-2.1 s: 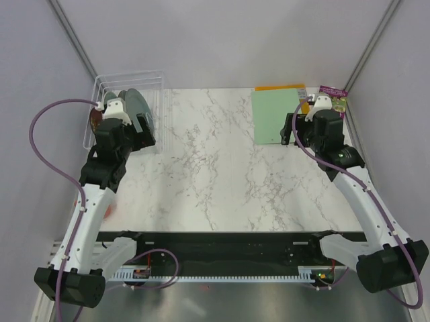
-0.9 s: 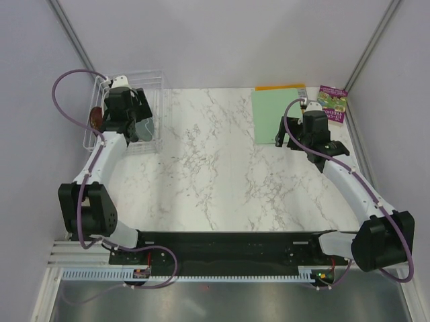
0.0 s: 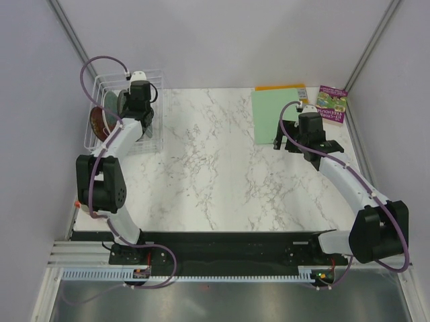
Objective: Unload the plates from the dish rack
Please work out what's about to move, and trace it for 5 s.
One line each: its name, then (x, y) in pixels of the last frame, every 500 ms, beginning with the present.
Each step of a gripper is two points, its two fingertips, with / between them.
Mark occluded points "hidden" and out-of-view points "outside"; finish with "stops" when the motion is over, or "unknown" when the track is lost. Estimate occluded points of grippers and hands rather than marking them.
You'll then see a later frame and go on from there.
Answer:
large grey-green plate: (139, 115) (139, 101) (182, 102) (215, 127) (227, 125) (228, 120) (223, 113) stops
robot's left gripper: (135, 106)/(135, 106) (131, 90)/(131, 90) (166, 97)/(166, 97) (201, 122)/(201, 122) (204, 122)/(206, 122) (159, 109)/(177, 105) (129, 106)/(153, 101) (122, 111)/(146, 104) (111, 119)/(134, 111) (116, 113)/(136, 106) (116, 114)/(128, 109)
robot's right gripper: (275, 142)/(297, 144) (275, 141)/(297, 144) (260, 132)/(278, 133) (239, 129)/(252, 130) (242, 128)/(242, 128) (247, 123)/(247, 123) (234, 112)/(234, 113) (228, 112)/(238, 117) (242, 121)/(258, 123) (252, 121)/(271, 122) (256, 128)/(276, 128)

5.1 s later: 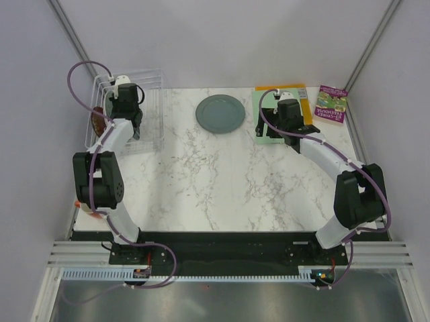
dark teal glossy plate: (128, 115) (135, 106) (141, 97) (162, 111) (189, 129) (195, 130) (199, 130) (213, 118) (225, 105) (221, 109) (221, 111)
robot's left gripper: (120, 113)/(120, 113) (120, 112)/(121, 112) (115, 97)/(116, 97) (149, 109)/(150, 109) (176, 134)/(177, 134) (180, 135)/(181, 135) (178, 138)/(186, 133) (143, 119)/(160, 114) (107, 120)/(130, 112) (107, 122)/(129, 114) (105, 125)/(128, 117)
robot's right gripper: (257, 130)/(276, 130) (256, 135)/(275, 135) (255, 137)/(273, 137) (232, 128)/(247, 128) (214, 129)/(227, 129) (215, 132)/(218, 132) (217, 132)/(217, 132) (244, 107)/(244, 107) (241, 106)/(241, 106) (234, 108)/(240, 112) (232, 114)/(244, 119)

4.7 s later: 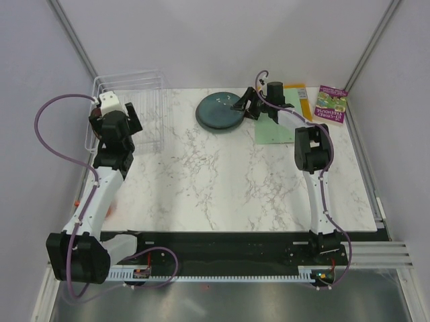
red and teal patterned plate: hidden hidden hidden hidden hidden hidden (154, 101) (185, 129) (191, 132) (197, 136) (207, 125)
robot's left gripper: (107, 125)/(129, 117) (100, 126)/(122, 117) (96, 118)/(113, 111) (107, 112)/(107, 112) (108, 111)/(108, 111) (98, 95)/(99, 95) (129, 97)/(129, 96) (170, 133)/(171, 133) (175, 131)/(175, 131) (173, 138)/(179, 134) (134, 122)/(150, 116)
robot's right gripper: (231, 109)/(240, 115) (238, 118)/(252, 120) (248, 126)/(264, 127) (248, 131)/(264, 132) (248, 133)/(264, 133) (246, 138)/(262, 138) (229, 130)/(245, 129) (215, 127)/(229, 126) (209, 131)/(218, 131) (212, 133)/(213, 133) (240, 108)/(240, 108)

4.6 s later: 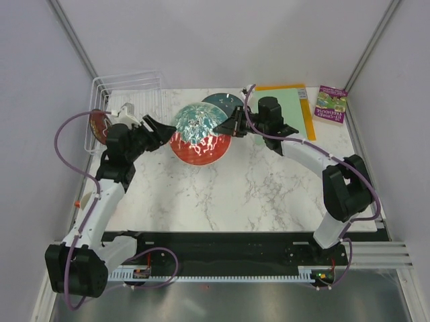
red and teal patterned plate: (200, 134) (210, 122) (220, 110) stops
robot's left gripper: (164, 133)/(175, 127) (125, 123)/(143, 116) (111, 129)/(130, 121) (111, 130)/(132, 122) (113, 133)/(134, 125) (113, 133)/(134, 126) (82, 131)/(104, 121) (71, 124)/(91, 113) (82, 130)/(100, 121) (87, 130)/(101, 122) (91, 128)/(97, 125)
robot's right gripper: (217, 129)/(217, 129) (241, 106)/(241, 106) (233, 104)/(235, 105) (231, 107)/(241, 113) (231, 111)/(246, 112) (236, 117)/(252, 116) (237, 128)/(253, 128) (240, 130)/(257, 129) (240, 131)/(257, 130) stops

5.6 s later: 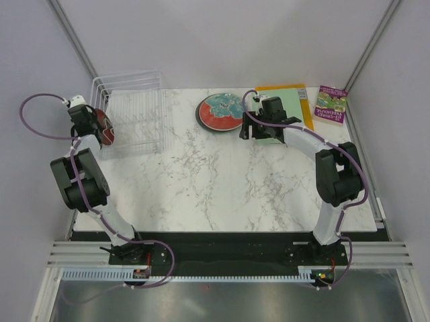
small dark red floral plate: (101, 127) (104, 120) (114, 111) (149, 114) (186, 127) (200, 135) (213, 119) (226, 99) (225, 104) (223, 109) (223, 111)
robot's left gripper: (93, 126)/(96, 125) (95, 119)/(98, 118) (88, 104)/(91, 103) (140, 117)/(141, 117) (173, 127)/(174, 126) (188, 134)/(189, 134) (189, 137)/(194, 135) (159, 138)/(171, 135) (149, 146)/(168, 142) (147, 149)/(168, 145) (147, 153)/(168, 149)
robot's right gripper: (241, 136)/(257, 134) (241, 136)/(257, 135) (243, 132)/(259, 131) (237, 117)/(253, 115) (224, 131)/(236, 130) (213, 138)/(224, 137) (216, 135)/(216, 135) (235, 103)/(235, 103) (232, 108)/(232, 109) (228, 111)/(238, 116) (240, 118)/(258, 120)

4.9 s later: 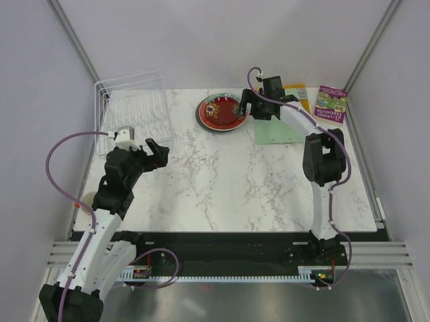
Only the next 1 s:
robot's left gripper: (147, 152)/(167, 148) (138, 147)/(160, 142) (133, 146)/(156, 141)
robot's right gripper: (237, 115)/(254, 118) (265, 148)/(289, 146) (287, 147)/(313, 150)

